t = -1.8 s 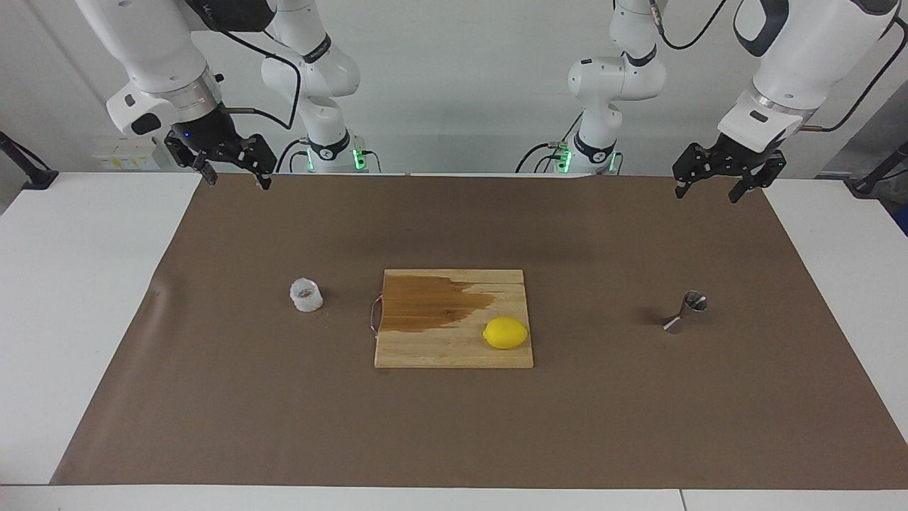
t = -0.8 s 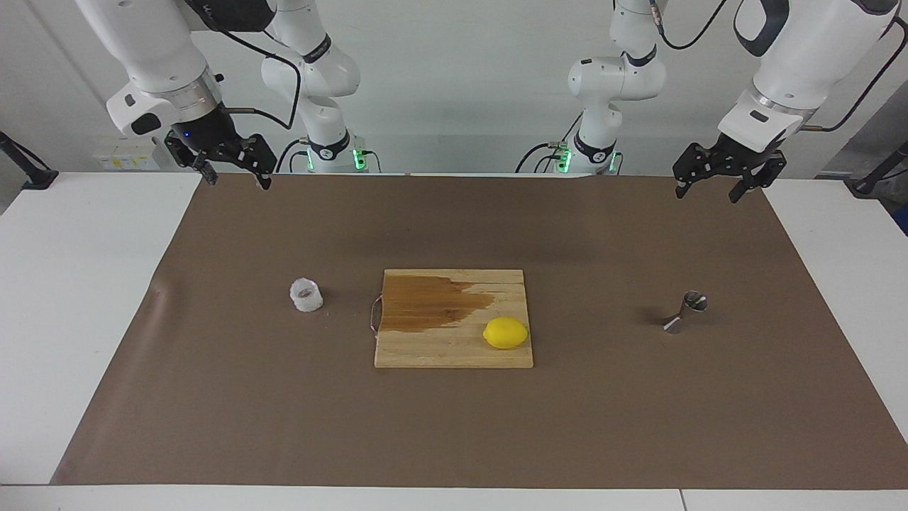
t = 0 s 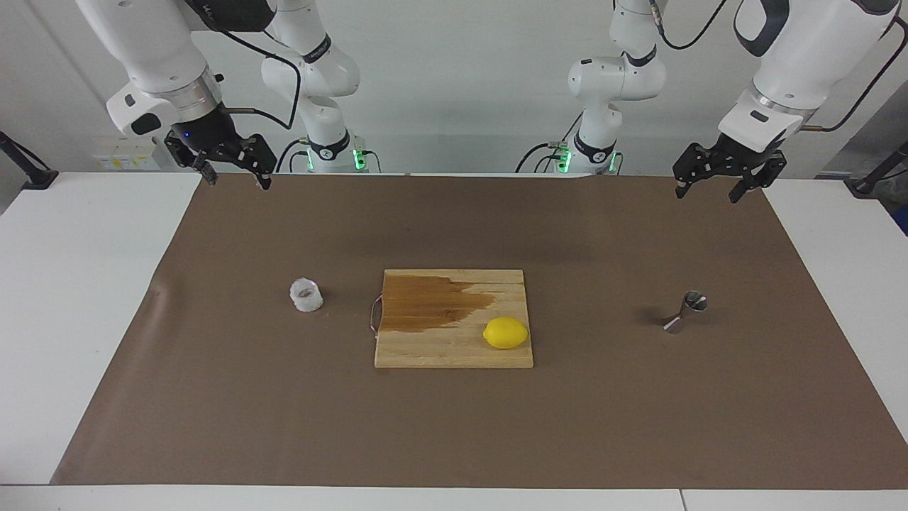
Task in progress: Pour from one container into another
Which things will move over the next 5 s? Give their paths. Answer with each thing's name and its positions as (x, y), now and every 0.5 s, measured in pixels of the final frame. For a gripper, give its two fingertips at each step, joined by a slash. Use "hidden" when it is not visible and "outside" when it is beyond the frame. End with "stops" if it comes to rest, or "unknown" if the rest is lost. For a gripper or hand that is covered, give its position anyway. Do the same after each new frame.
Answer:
robot's left gripper: (683, 194)/(733, 198) (683, 194)/(733, 198) (690, 194)/(739, 197) (716, 224)/(759, 220) (738, 268)/(763, 251) (747, 308)/(755, 278) (751, 329)/(744, 293) (731, 334)/(715, 297) (717, 333)/(697, 297) (706, 334)/(682, 299) (700, 338)/(675, 304)

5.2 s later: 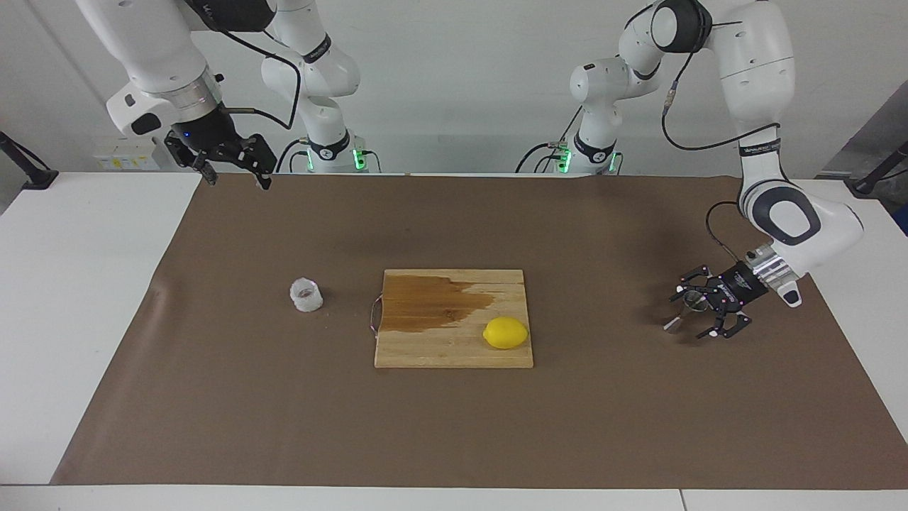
metal jigger: (685, 312) (685, 312) (685, 312) (685, 312) (684, 310) (683, 305) (629, 305) (563, 298) (534, 293) (483, 282) (457, 283)
robot's left gripper: (700, 338)/(674, 304) (701, 336)/(674, 302) (698, 335)/(670, 302) (696, 333)/(669, 303) (693, 324)/(685, 316) (683, 320)/(679, 317) (624, 322)/(621, 318) (553, 318)/(549, 314) (495, 305)/(491, 302) (453, 299)/(450, 295) (430, 305)/(427, 301)
robot's right gripper: (216, 181)/(266, 185) (216, 181)/(266, 185) (218, 181)/(269, 180) (205, 209)/(256, 187) (205, 243)/(239, 207) (231, 271)/(255, 232) (239, 282)/(258, 242) (251, 291)/(266, 252) (282, 303)/(292, 266) (297, 308)/(304, 272) (310, 310)/(316, 276)

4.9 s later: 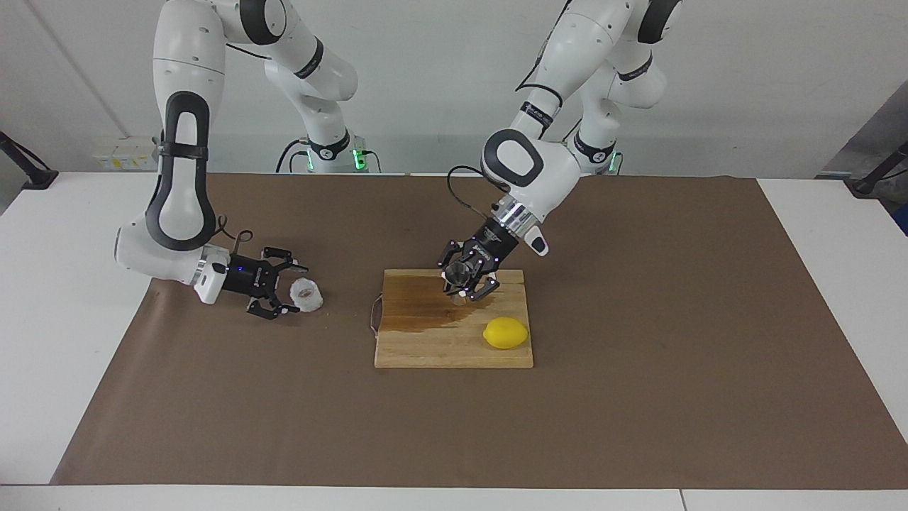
metal jigger: (458, 282) (446, 285) (438, 287) (438, 288) (459, 302) (440, 285) stops
small translucent cup: (305, 295) (305, 294) (305, 293) (305, 292) (306, 292) (306, 292) (307, 292) (309, 290) (309, 288) (307, 283) (305, 273)
robot's left gripper: (431, 305)/(428, 302) (427, 304)/(424, 301) (420, 301)/(417, 298) (425, 307)/(423, 303) (444, 320)/(442, 316) (422, 302)/(420, 299) (423, 299)/(420, 296) (426, 301)/(423, 297) (429, 303)/(426, 299) (441, 312)/(422, 284) (451, 308)/(428, 279)
robot's right gripper: (310, 310)/(316, 276) (314, 309)/(319, 279) (314, 310)/(319, 284) (316, 308)/(319, 290) (317, 309)/(320, 291) (318, 309)/(321, 291) (318, 309)/(321, 291) (321, 306)/(325, 288) (320, 303)/(324, 284) (318, 299)/(322, 279) (317, 280)/(321, 259)

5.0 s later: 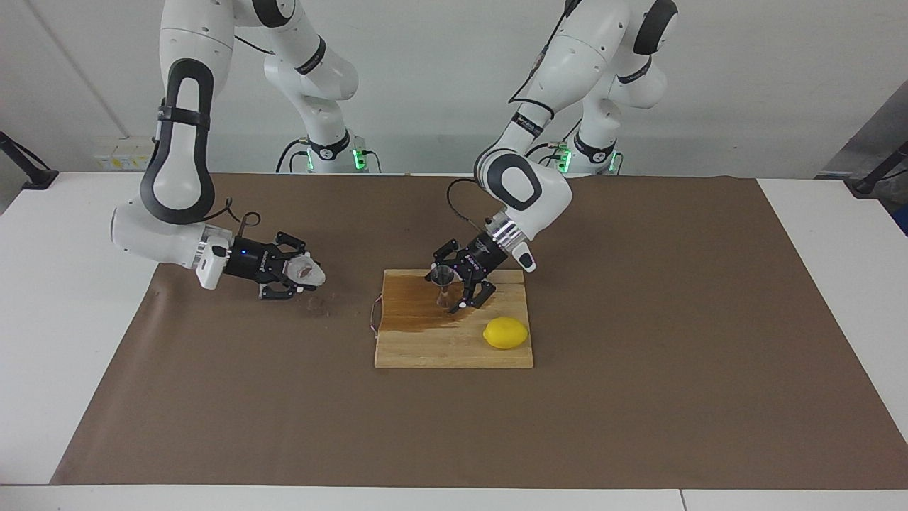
small translucent cup: (305, 273) (304, 242) (306, 225) (330, 226) (366, 234) (394, 241) (412, 245) (425, 254) (426, 258) stops
robot's left gripper: (451, 308)/(428, 279) (454, 283)/(433, 256) (460, 276)/(441, 253) (468, 282)/(459, 261) (488, 286)/(490, 267) (538, 284)/(559, 270) (598, 275)/(632, 264) (647, 250)/(689, 245) (673, 214)/(722, 213) (670, 206)/(719, 206) (664, 207)/(714, 208)
robot's right gripper: (317, 280)/(321, 259) (317, 258)/(321, 237) (315, 243)/(319, 221) (342, 243)/(345, 222) (368, 256)/(372, 235) (393, 263)/(396, 243) (413, 269)/(415, 251) (419, 279)/(420, 262) (425, 282)/(423, 266) stops

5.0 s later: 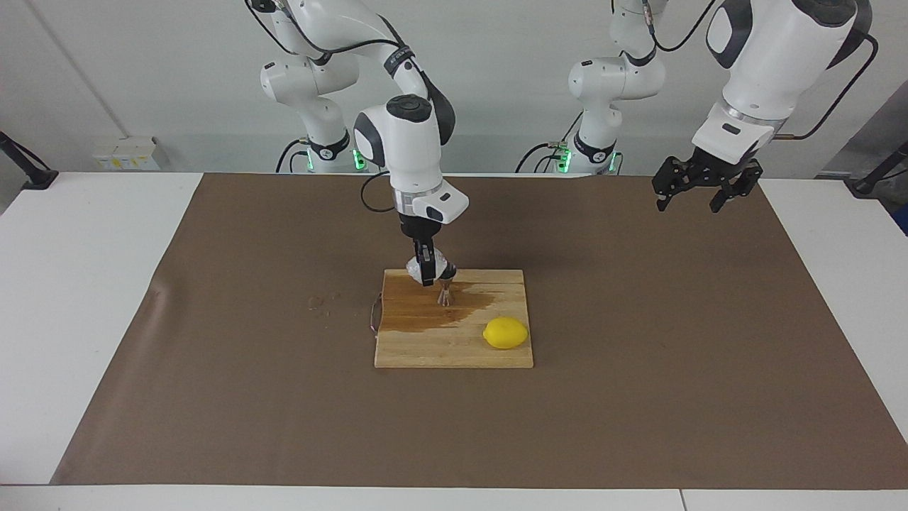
small translucent cup: (427, 265) (428, 265) (428, 265) (425, 267) (425, 267) (423, 265) (424, 261) (418, 264) (399, 270) (339, 276) (310, 282)
robot's right gripper: (429, 284)/(425, 269) (430, 283)/(427, 269) (426, 285)/(423, 271) (425, 286)/(421, 272) (423, 286)/(420, 272) (425, 284)/(425, 269) (420, 284)/(421, 267) (416, 286)/(419, 268) (399, 293)/(404, 274) (340, 296)/(346, 277) (316, 300)/(322, 282)

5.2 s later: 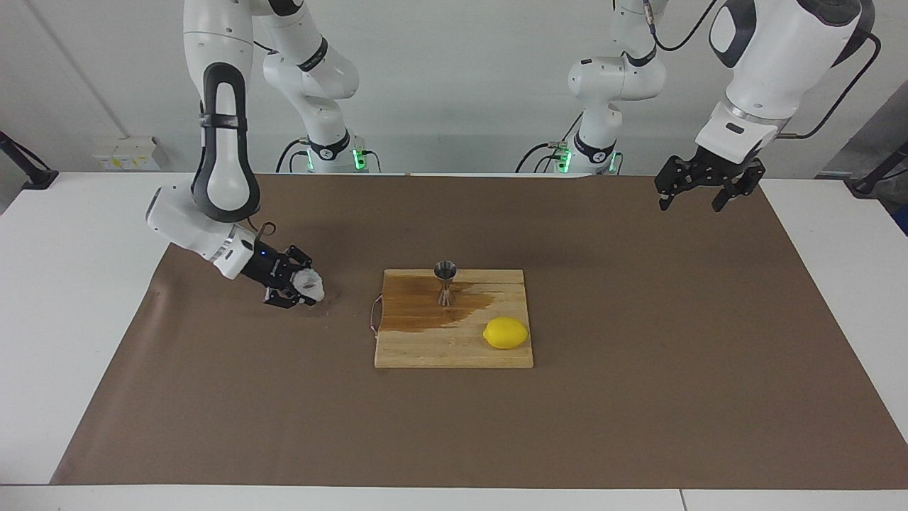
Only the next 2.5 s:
robot's right gripper: (314, 306)/(319, 289) (303, 312)/(313, 281) (277, 274)/(294, 238) (264, 265)/(291, 234) (284, 245)/(324, 230) (269, 204)/(315, 209)

